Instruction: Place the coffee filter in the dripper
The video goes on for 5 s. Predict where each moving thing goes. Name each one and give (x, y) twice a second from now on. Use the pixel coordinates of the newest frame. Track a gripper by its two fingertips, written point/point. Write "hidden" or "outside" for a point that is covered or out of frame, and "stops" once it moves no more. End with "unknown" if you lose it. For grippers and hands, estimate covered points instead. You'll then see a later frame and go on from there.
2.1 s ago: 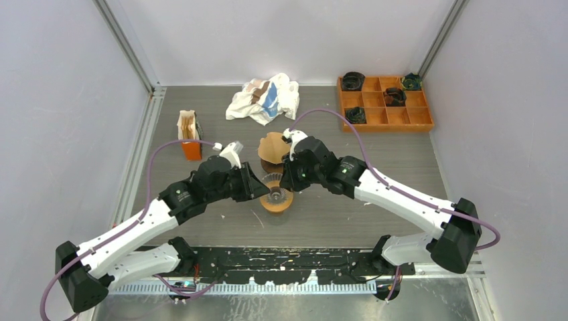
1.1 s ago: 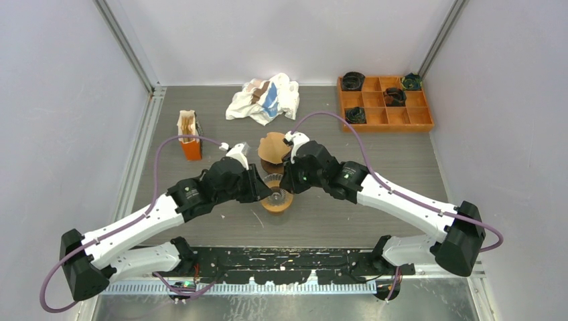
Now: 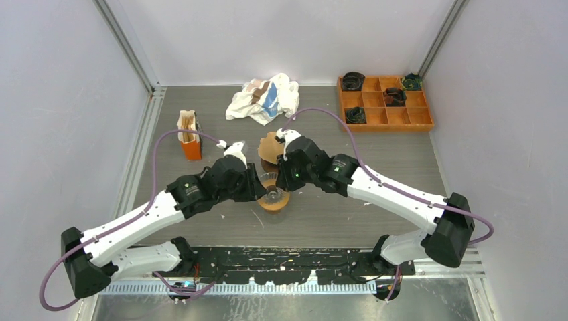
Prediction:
robot's left gripper: (257, 191)/(265, 191) (254, 189)/(263, 189) (254, 188)/(263, 188) (254, 188)/(261, 188) (253, 189)/(260, 189) (259, 189)/(261, 189) (260, 189)/(262, 189) (258, 187)/(260, 187) (256, 186)/(259, 186) (250, 188)/(259, 188) (238, 186)/(258, 186)

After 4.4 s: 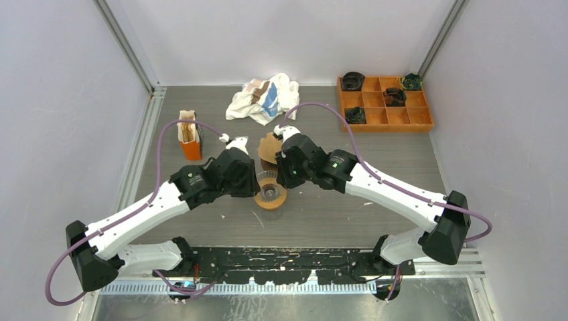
glass dripper with wooden collar: (270, 191) (273, 189) (277, 187) (278, 186) (278, 186) (278, 186) (278, 186) (278, 187) (281, 189) stops
robot's left gripper: (252, 188)/(259, 188) (240, 186)/(258, 187) (230, 180)/(252, 179) (221, 176)/(244, 173) (203, 172)/(226, 165) (209, 169)/(230, 162) (242, 186)/(258, 176) (254, 190)/(269, 180) (258, 198)/(273, 189) (249, 199)/(266, 190) (214, 169)/(233, 159)
robot's right gripper: (279, 181)/(281, 180) (281, 181)/(283, 180) (285, 186)/(294, 183) (282, 181)/(296, 175) (301, 157)/(322, 152) (316, 153)/(339, 150) (313, 156)/(336, 154) (312, 155)/(336, 152) (312, 155)/(335, 152) (315, 154)/(339, 150) (328, 146)/(355, 143)

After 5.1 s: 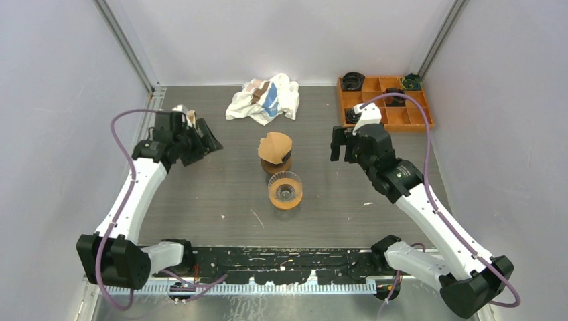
robot's left gripper: (202, 156)/(221, 146) (182, 122)/(197, 117) (183, 117)/(190, 115) (185, 116)/(189, 115) (185, 117)/(188, 116) (186, 119)/(189, 119) (187, 120)/(188, 120) (183, 118)/(184, 118) (175, 110)/(176, 109) (181, 115)/(183, 115) (178, 120)/(184, 119)
robot's right gripper: (333, 144)/(360, 142) (347, 146)/(377, 145) (351, 145)/(381, 145) (351, 146)/(381, 145) (350, 146)/(381, 145) (350, 146)/(380, 146) (350, 146)/(380, 146) (349, 146)/(379, 145) (345, 147)/(375, 145) stops

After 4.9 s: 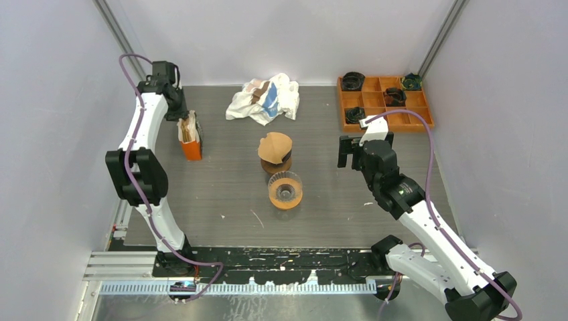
robot's left gripper: (178, 120)/(184, 118) (181, 119)/(185, 119) (185, 119)/(189, 119) (190, 119)/(193, 119) (191, 119)/(194, 118) (192, 118)/(194, 118) (191, 115)/(194, 114) (192, 117)/(195, 116) (193, 117)/(193, 117) (184, 108)/(185, 108) (175, 103)/(175, 102)
robot's right gripper: (342, 148)/(372, 146) (342, 149)/(371, 146) (341, 149)/(370, 146) (340, 150)/(369, 147) (339, 150)/(368, 147) (339, 151)/(367, 148) (339, 151)/(367, 148) (339, 151)/(367, 148) (339, 151)/(367, 148) (338, 151)/(366, 148) (332, 150)/(359, 145)

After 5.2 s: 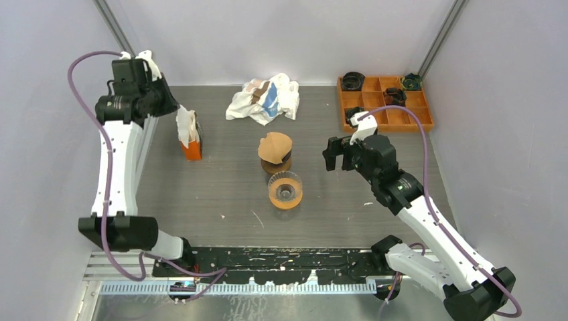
white paper coffee filter: (185, 126) (210, 137) (242, 143) (271, 146) (279, 145) (276, 146) (273, 147) (274, 146) (276, 146) (278, 147) (283, 151)
robot's left gripper: (178, 105)/(179, 105) (203, 119)/(204, 119) (233, 128)/(233, 127) (261, 131)/(262, 131) (265, 131)/(266, 131) (258, 133)/(258, 133) (255, 136)/(255, 136) (257, 136)/(257, 136) (261, 136)/(261, 136) (265, 137)/(266, 137) (266, 138)/(266, 138)
robot's right gripper: (324, 152)/(351, 145) (306, 154)/(327, 143) (290, 155)/(304, 144) (282, 156)/(291, 144) (283, 158)/(286, 147) stops

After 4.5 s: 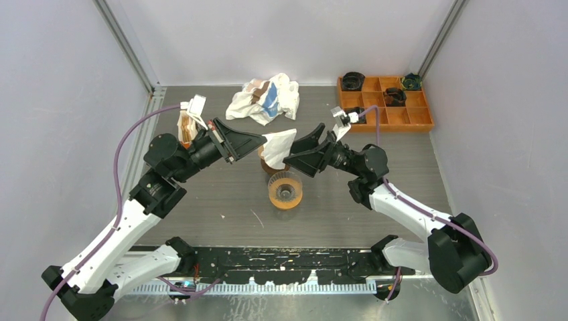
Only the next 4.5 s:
robot's left gripper: (266, 137)/(266, 137) (266, 138)/(266, 138) (256, 139)/(259, 139) (251, 147)/(257, 147) (255, 150)/(261, 150) (258, 149)/(264, 149) (259, 149)/(264, 149) (261, 149)/(266, 149) stops

